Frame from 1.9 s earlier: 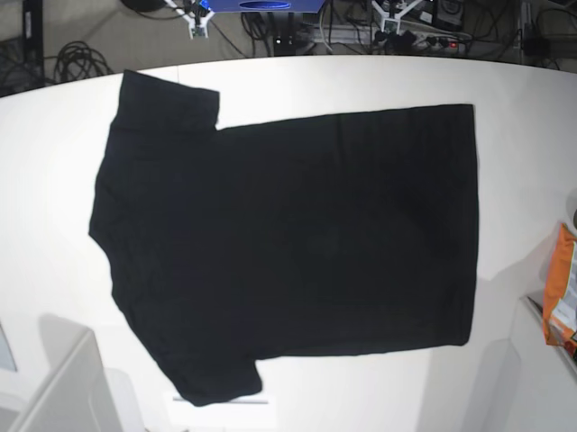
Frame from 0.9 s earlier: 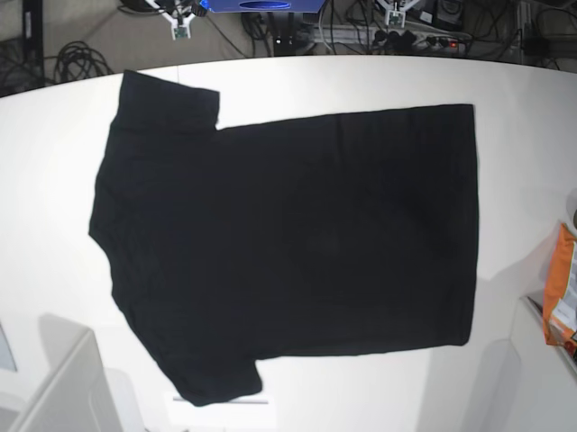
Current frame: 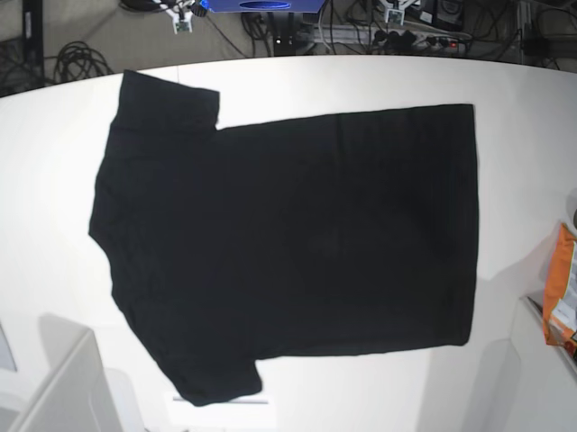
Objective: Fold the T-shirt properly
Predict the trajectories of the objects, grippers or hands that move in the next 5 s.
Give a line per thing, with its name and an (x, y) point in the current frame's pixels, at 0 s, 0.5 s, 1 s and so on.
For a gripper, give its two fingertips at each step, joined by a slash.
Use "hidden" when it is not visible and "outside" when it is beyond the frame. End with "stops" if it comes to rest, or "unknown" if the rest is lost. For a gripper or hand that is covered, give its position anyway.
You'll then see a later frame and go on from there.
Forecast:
robot's left gripper: (396, 7)/(377, 4) (387, 5)/(387, 5) outside outside outside (453, 30)/(453, 29) (501, 57)/(470, 54) (524, 64)/(487, 67) (517, 72)/(481, 76) (508, 84)/(477, 94) (486, 113)/(457, 124)
robot's right gripper: (191, 9)/(191, 9) (191, 10)/(191, 10) (189, 5)/(189, 5) outside outside (71, 51)/(71, 51) (98, 123)/(78, 114) (105, 137)/(89, 125) (137, 132)/(121, 123) (132, 124)/(132, 124) (132, 123)/(132, 123)

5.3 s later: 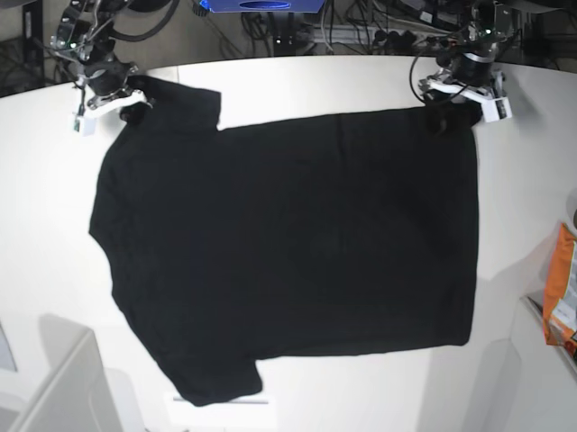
black T-shirt: (279, 235) (279, 235) (282, 227) (285, 213) (285, 214) (285, 221) (288, 238) (291, 257) stops
robot's left gripper: (464, 123)/(433, 131) (449, 126)/(445, 127) (451, 124)/(451, 124) (467, 106)/(467, 107) (461, 118)/(460, 118) (450, 139)/(449, 139) (464, 167)/(463, 167) (481, 188)/(481, 188) (482, 198)/(481, 198) (482, 204)/(481, 205) (484, 211)/(475, 217)
robot's right gripper: (133, 123)/(132, 123) (133, 123)/(132, 123) (132, 118)/(132, 118) (120, 104)/(119, 103) (124, 125)/(124, 125) (123, 160)/(122, 159) (126, 207)/(125, 207) (140, 236)/(139, 236) (149, 245)/(148, 245) (153, 255)/(153, 254) (152, 255)/(144, 251)

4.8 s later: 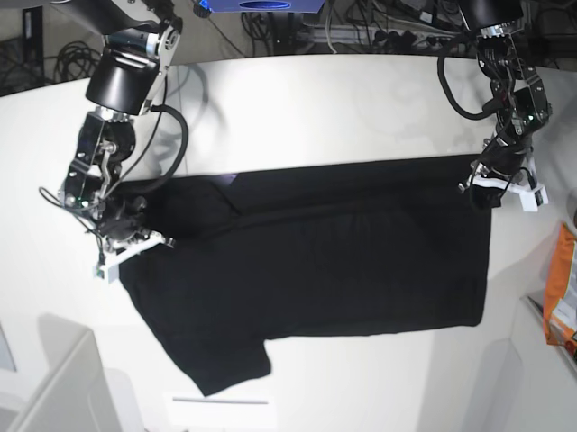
black T-shirt: (293, 260) (293, 260) (293, 260) (293, 260) (293, 260) (293, 260) (293, 260) (293, 260) (292, 239) (292, 213) (291, 187)
robot's left gripper: (480, 208)/(479, 208) (494, 208)/(479, 218) (545, 161)/(531, 172) (534, 146)/(519, 155) (527, 122)/(501, 142) (518, 137)/(495, 158) (501, 162)/(477, 183) (475, 174)/(470, 178) (477, 159)/(476, 160) (479, 130)/(478, 131) (479, 103)/(478, 103)
robot's right gripper: (149, 254)/(148, 253) (144, 264)/(123, 254) (96, 212)/(83, 193) (103, 201)/(94, 181) (110, 211)/(100, 192) (109, 198)/(108, 196) (110, 197)/(110, 195) (111, 196)/(111, 195) (104, 180)/(103, 178) (96, 151)/(95, 149) (93, 121)/(92, 119)

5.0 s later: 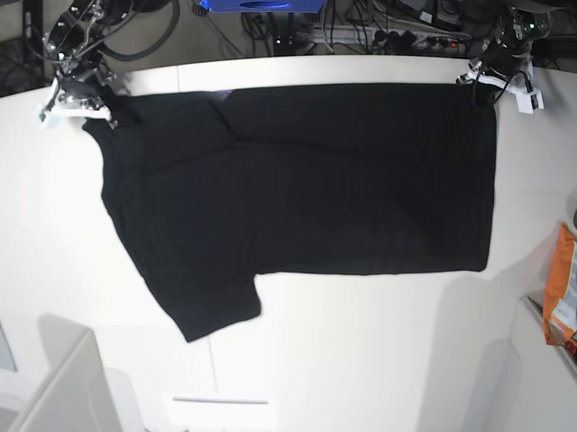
black T-shirt: (291, 187) (292, 179) (292, 171) stops
robot's left gripper: (479, 103)/(478, 103) (478, 88)/(477, 88) (518, 83)/(489, 97) (553, 128)/(518, 144) (551, 145)/(512, 158) (552, 156)/(511, 168) (551, 148)/(512, 161) (548, 170)/(510, 183) (524, 236)/(487, 248) (503, 251)/(466, 261) (479, 259)/(468, 262)
robot's right gripper: (93, 121)/(92, 119) (92, 107)/(91, 105) (97, 116)/(84, 96) (57, 171)/(44, 151) (90, 237)/(76, 218) (125, 285)/(108, 269) (171, 300)/(147, 292) (159, 286)/(159, 286) stops

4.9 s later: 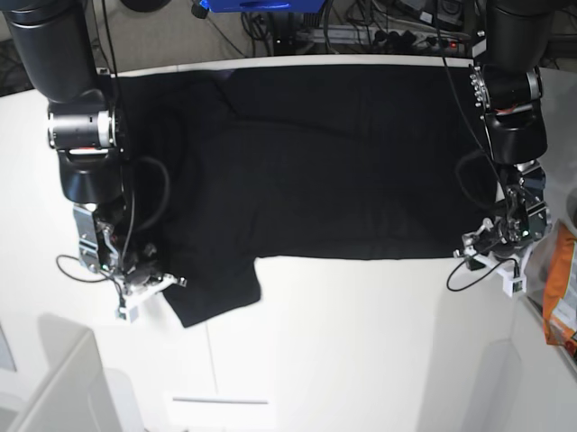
black T-shirt: (292, 171) (292, 170) (291, 165) (288, 153) (288, 143) (291, 136) (294, 130) (296, 126) (296, 126) (296, 126) (294, 134)
robot's left gripper: (488, 257)/(463, 263) (474, 258)/(473, 259) (489, 240)/(488, 241) (487, 221)/(486, 221) (485, 184)/(484, 184) (487, 168)/(486, 168) (488, 156)/(487, 155) (490, 150)/(489, 150) (494, 149)/(486, 148) (510, 141)/(486, 143) (481, 138)/(481, 138)
robot's right gripper: (162, 285)/(162, 285) (160, 279)/(159, 279) (140, 281)/(140, 281) (123, 250)/(123, 250) (128, 215)/(128, 215) (106, 184)/(106, 184) (114, 150)/(114, 150) (116, 138)/(116, 138) (121, 136)/(104, 129) (121, 154)/(118, 154) (127, 154)/(126, 154)

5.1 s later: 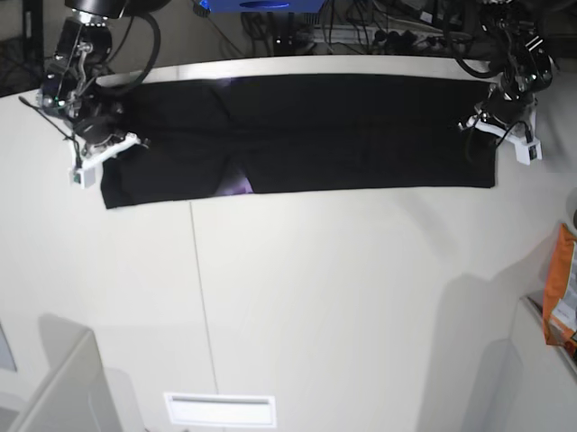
black T-shirt: (294, 137) (287, 182) (287, 181) (287, 181) (287, 181) (289, 181) (303, 179) (308, 180) (283, 180) (272, 180) (263, 179)
robot's left gripper: (477, 144)/(477, 144) (467, 193)/(467, 193) (483, 211)/(482, 211) (525, 185)/(496, 198) (495, 176)/(461, 191) (475, 181)/(463, 186) (495, 182)/(492, 183) (474, 195)/(470, 195) (399, 184)/(394, 183) (346, 183)/(342, 182) (305, 182)/(301, 180)
robot's right gripper: (126, 160)/(126, 160) (118, 201)/(118, 201) (113, 219)/(113, 219) (127, 205)/(127, 205) (149, 190)/(149, 190) (154, 187)/(154, 187) stops

